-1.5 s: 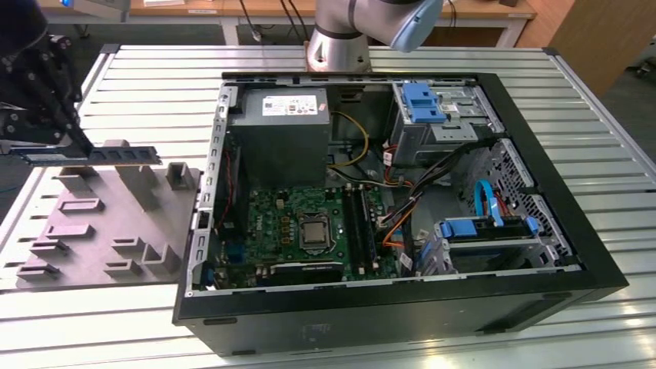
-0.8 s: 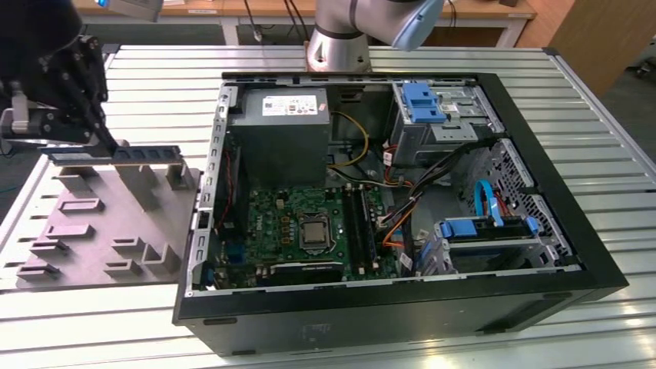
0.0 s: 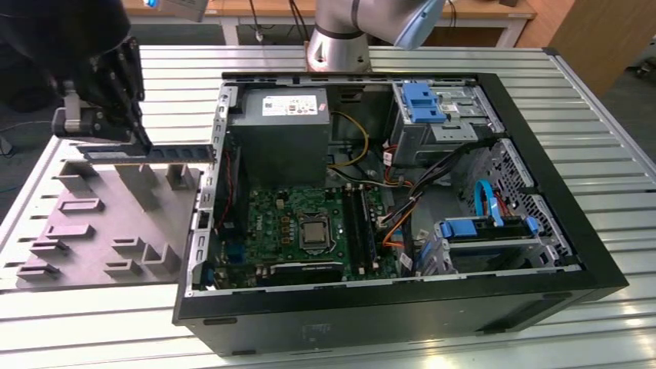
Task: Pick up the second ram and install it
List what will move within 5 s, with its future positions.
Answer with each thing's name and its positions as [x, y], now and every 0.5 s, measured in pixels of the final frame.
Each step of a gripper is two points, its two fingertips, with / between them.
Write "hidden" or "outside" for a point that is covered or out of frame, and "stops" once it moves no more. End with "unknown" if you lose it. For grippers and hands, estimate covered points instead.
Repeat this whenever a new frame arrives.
blue RAM stick: [146, 154] [170, 153] [194, 152] [218, 151] [239, 151] [260, 150] [279, 150] [298, 149] [316, 149] [325, 150] [324, 154]
gripper: [145, 155]/[145, 157] [168, 155]/[167, 156] [190, 154]/[190, 156] [212, 153]/[212, 155] [234, 152]/[234, 154] [255, 151]/[255, 153] [277, 150]/[277, 152] [298, 150]/[298, 152] [317, 149]/[317, 151] [320, 151]/[320, 153] [320, 156]/[320, 158]

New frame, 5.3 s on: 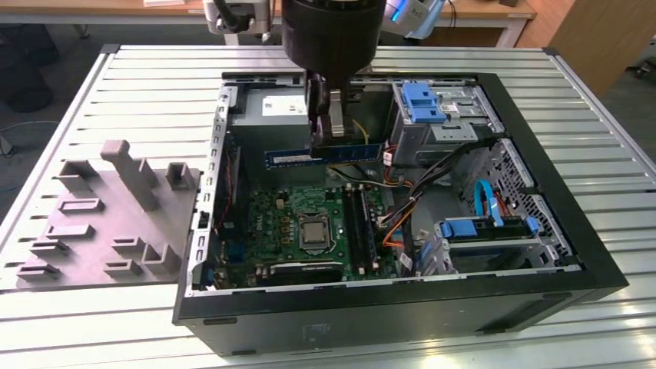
blue RAM stick: [324, 156] [324, 155] [324, 155] [323, 159] [323, 162] [322, 165] [322, 169] [322, 172] [322, 176] stops
gripper: [320, 157]/[320, 158] [319, 154]/[320, 156] [319, 155]/[320, 157] [319, 159]/[320, 161] [319, 162]/[320, 164] [319, 166]/[319, 167] [319, 170]/[319, 171] [319, 172]/[319, 174] [319, 175]/[319, 177] stops

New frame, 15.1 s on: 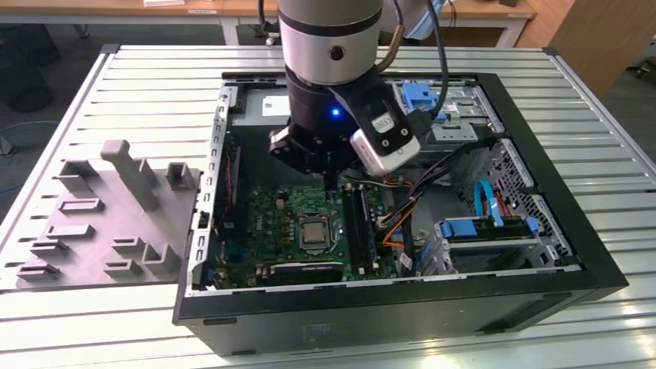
blue RAM stick: [330, 189] [330, 189] [331, 189] [333, 190] [337, 190] [341, 191] [347, 192] [352, 195] [356, 197] stops
gripper: [332, 188]/[330, 188] [333, 188]/[331, 189] [333, 189]/[331, 189] [335, 189]/[333, 189] [339, 190]/[337, 190] [341, 191]/[339, 191] [347, 192]/[345, 192] [354, 192]/[352, 193] [356, 197]/[354, 197] stops

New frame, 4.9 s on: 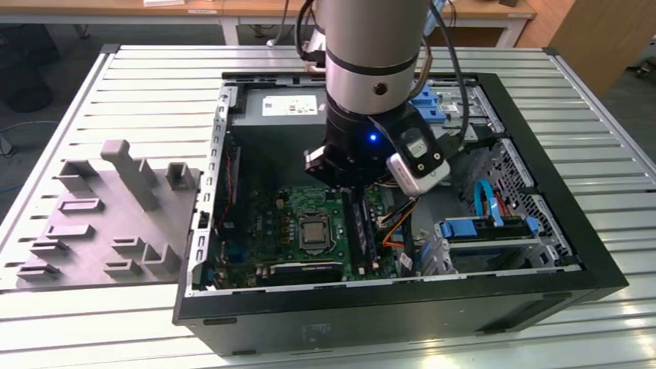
blue RAM stick: [358, 201] [359, 204] [358, 208] [358, 211] [359, 213] [359, 216] stops
gripper: [357, 200]/[356, 200] [359, 202]/[357, 202] [359, 206]/[357, 206] [360, 208]/[358, 208] [360, 210]/[359, 210] [360, 213]/[358, 213] stops

